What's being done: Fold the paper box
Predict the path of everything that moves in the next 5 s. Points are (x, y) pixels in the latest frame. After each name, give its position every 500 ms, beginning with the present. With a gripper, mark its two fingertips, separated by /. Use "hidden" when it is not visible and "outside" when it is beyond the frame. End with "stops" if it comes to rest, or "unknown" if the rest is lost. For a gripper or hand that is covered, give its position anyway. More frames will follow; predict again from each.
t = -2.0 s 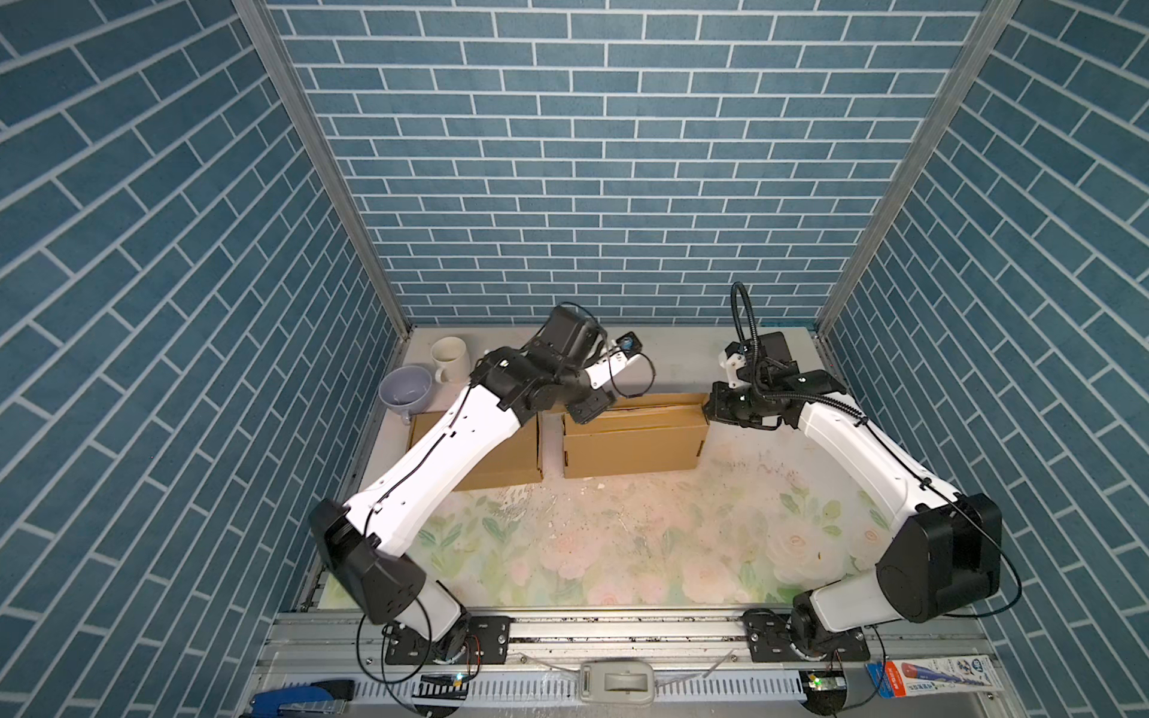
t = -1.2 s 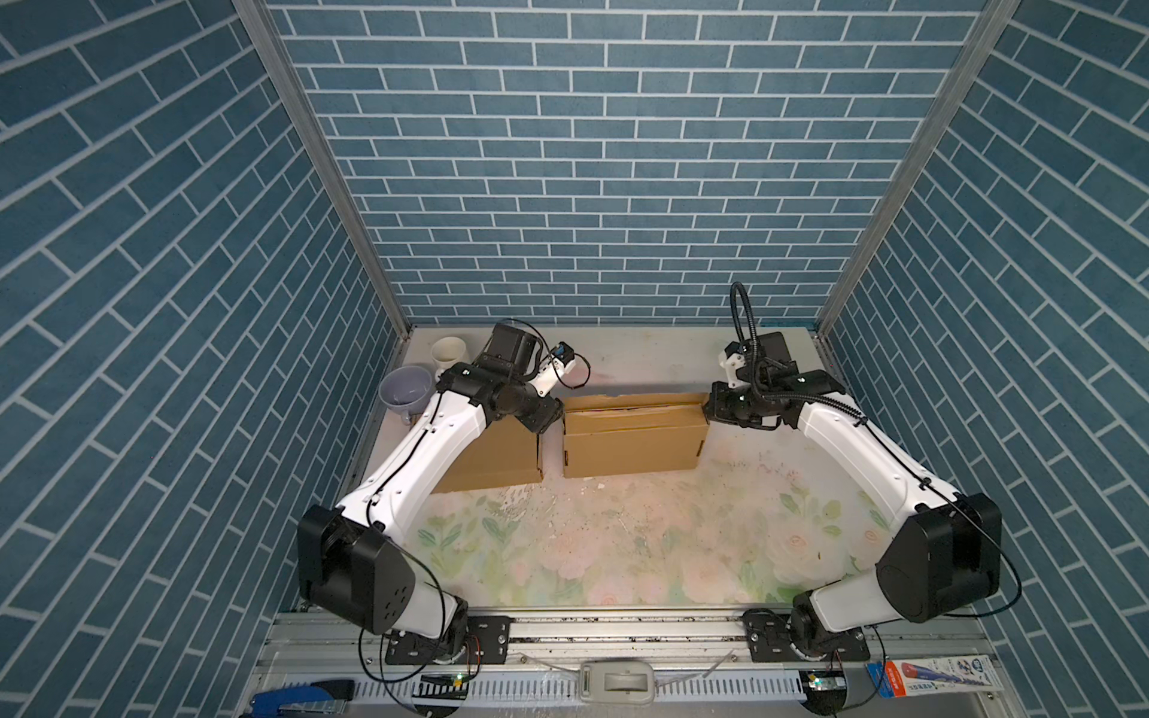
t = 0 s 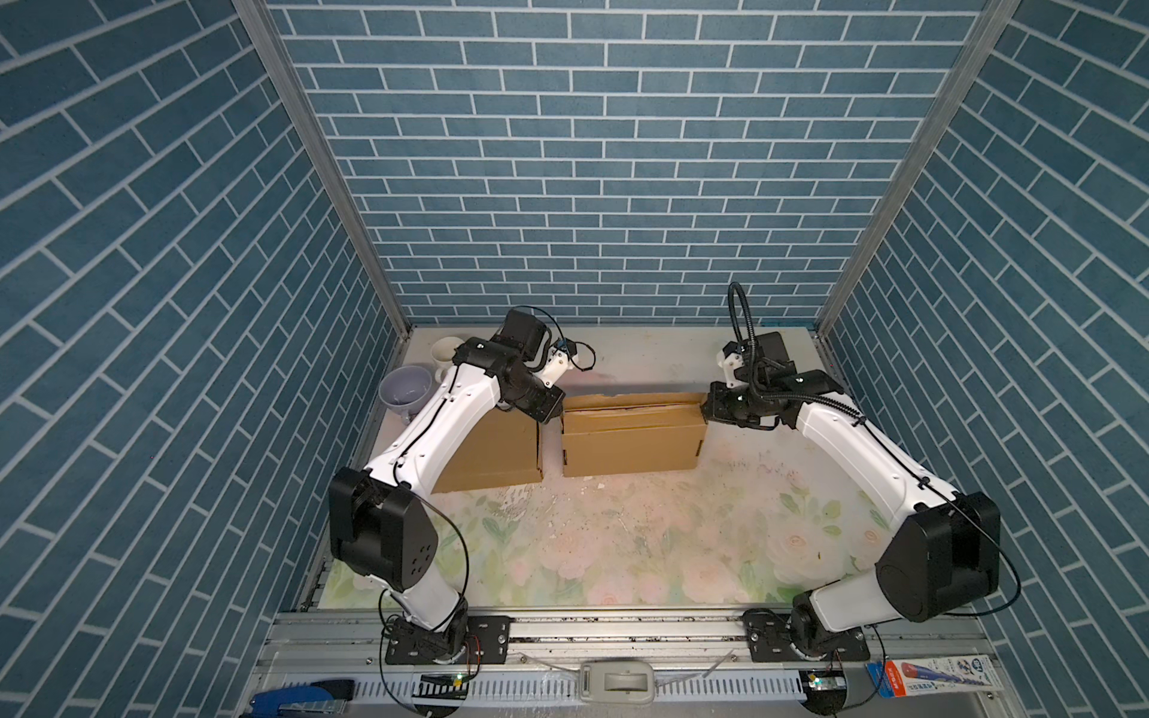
brown cardboard box: (634, 434) (634, 434) (635, 435) (636, 436) (637, 436) (637, 436) (636, 437) (636, 439) (638, 442) (641, 451) (644, 458)
robot's left gripper: (552, 407)/(560, 412) (557, 412)/(558, 412) (563, 414)/(563, 414) (565, 413)/(566, 413) (568, 412)/(568, 412) (567, 418)/(567, 418) (567, 415)/(567, 415) (567, 414)/(567, 414) (568, 414)/(568, 414) (570, 428)/(570, 428) (568, 444)/(568, 444)
robot's right gripper: (703, 410)/(703, 410) (703, 410)/(704, 410) (702, 410)/(703, 410) (703, 410)/(703, 410) (704, 408)/(704, 408) (703, 408)/(704, 408) (703, 408)/(703, 408) (702, 412)/(704, 413) (709, 394)/(737, 398) (669, 416)/(694, 379) (652, 431)/(666, 392)

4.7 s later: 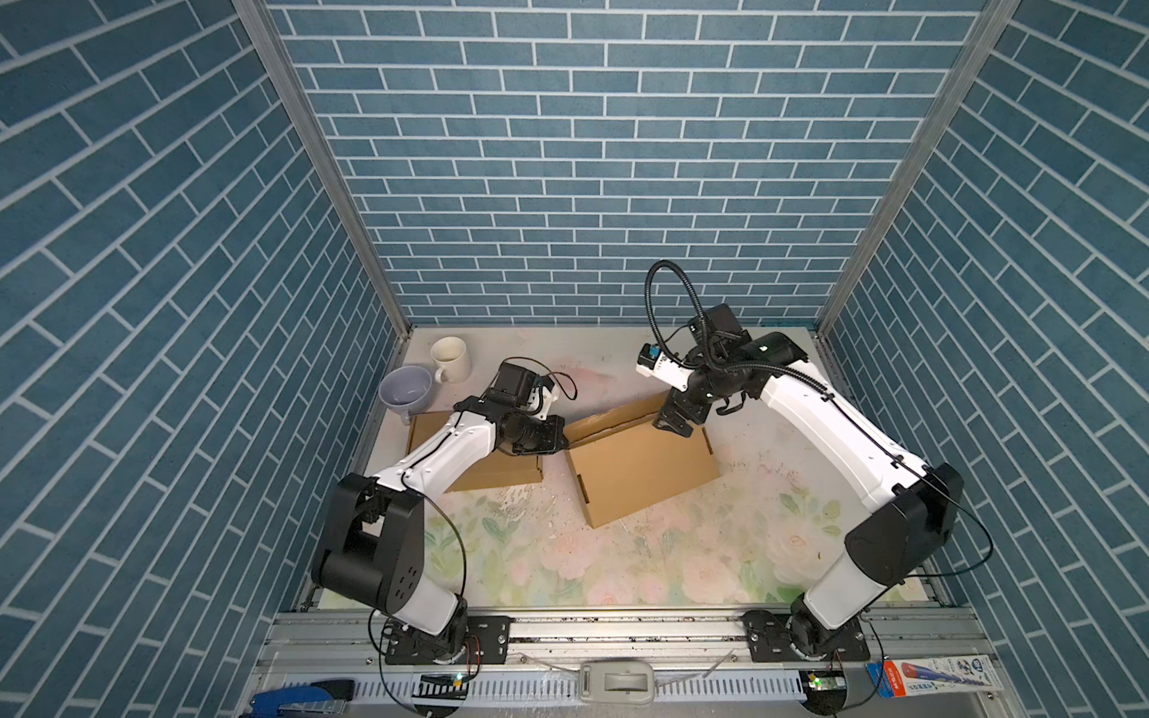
brown cardboard box: (641, 460) (646, 457) (653, 456) stops
robot's left gripper: (567, 444)/(567, 444) (570, 442)/(571, 442) (584, 422)/(584, 422) (592, 423)/(593, 423) (599, 420)/(599, 420) (599, 420)/(599, 420) (600, 419)/(600, 419) (601, 419)/(601, 419) (597, 420)/(604, 422) (583, 401)/(599, 400) (592, 402)/(607, 401)
robot's right gripper: (657, 424)/(675, 385) (653, 432)/(666, 393) (665, 432)/(680, 390) (664, 438)/(677, 396) (664, 446)/(675, 406) (662, 448)/(672, 409) (662, 455)/(672, 418) (662, 461)/(671, 432) stops

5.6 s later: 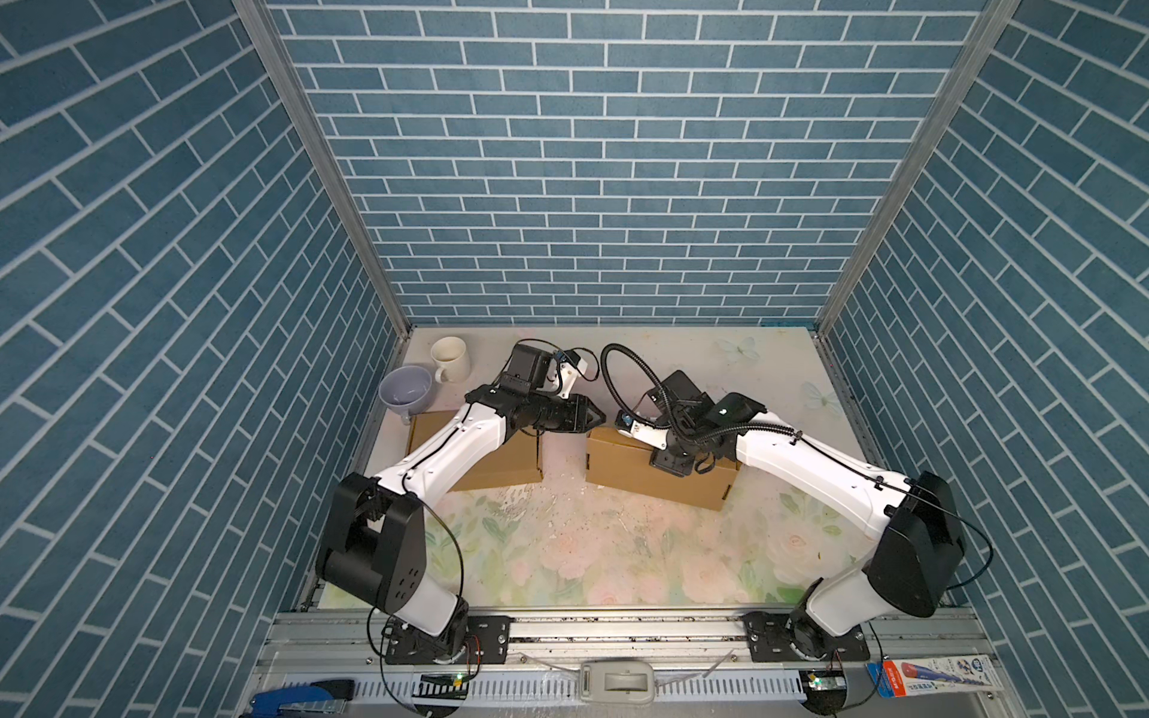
brown cardboard box: (661, 467) (661, 464) (661, 463) (661, 462) (663, 461) (664, 459) (663, 458) (664, 457) (664, 455) (665, 448) (659, 434)
robot's right gripper: (658, 461)/(666, 433) (659, 465)/(667, 435) (658, 463)/(667, 434) (658, 464)/(667, 436) (656, 462)/(672, 427) (731, 413)/(759, 415) (727, 453)/(747, 460) (728, 457)/(748, 464) (728, 450)/(750, 457) (723, 437)/(740, 445) (714, 401)/(729, 408)

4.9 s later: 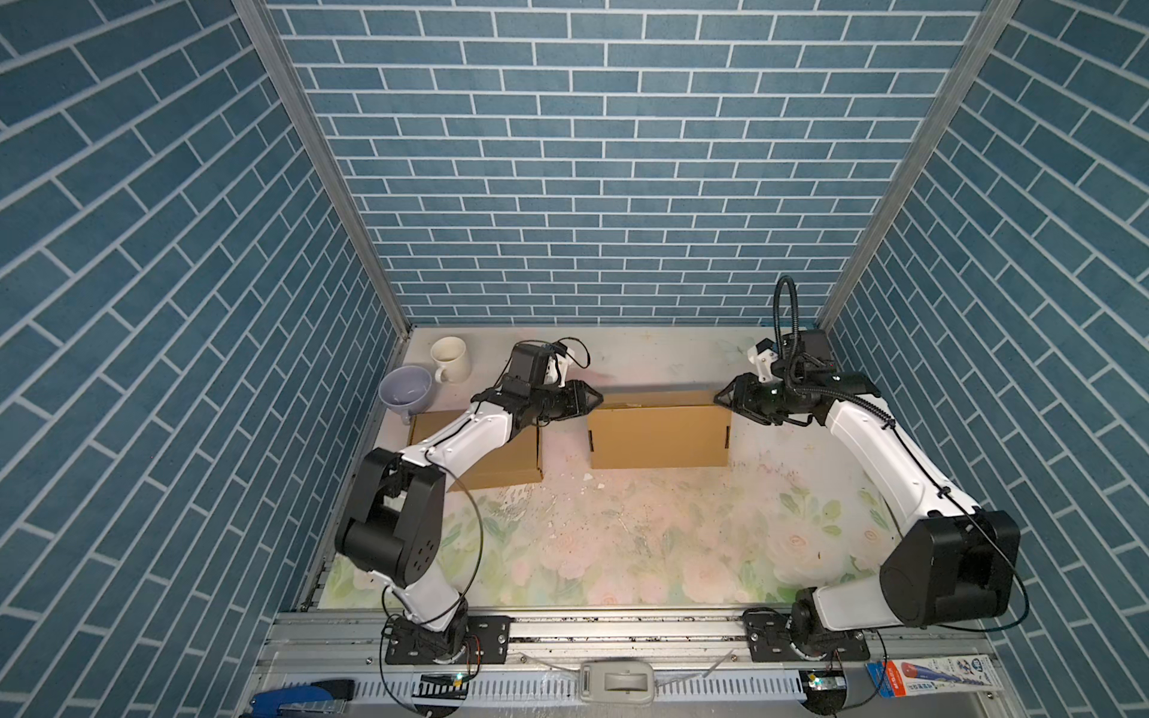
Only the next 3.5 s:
brown cardboard box: (659, 431) (660, 454) (652, 463) (653, 462) (651, 447) stops
robot's left gripper: (590, 403)/(603, 399) (582, 454)/(601, 451) (580, 473)/(602, 469) (582, 475)/(606, 471) (568, 444)/(594, 440) (470, 410)/(510, 414) (439, 436)/(479, 434) (437, 431)/(481, 426)
robot's right gripper: (715, 400)/(730, 407) (711, 450)/(738, 462) (706, 472)/(731, 488) (703, 473)/(728, 488) (712, 434)/(740, 449) (796, 421)/(834, 434) (786, 423)/(822, 433) (774, 426)/(810, 433)

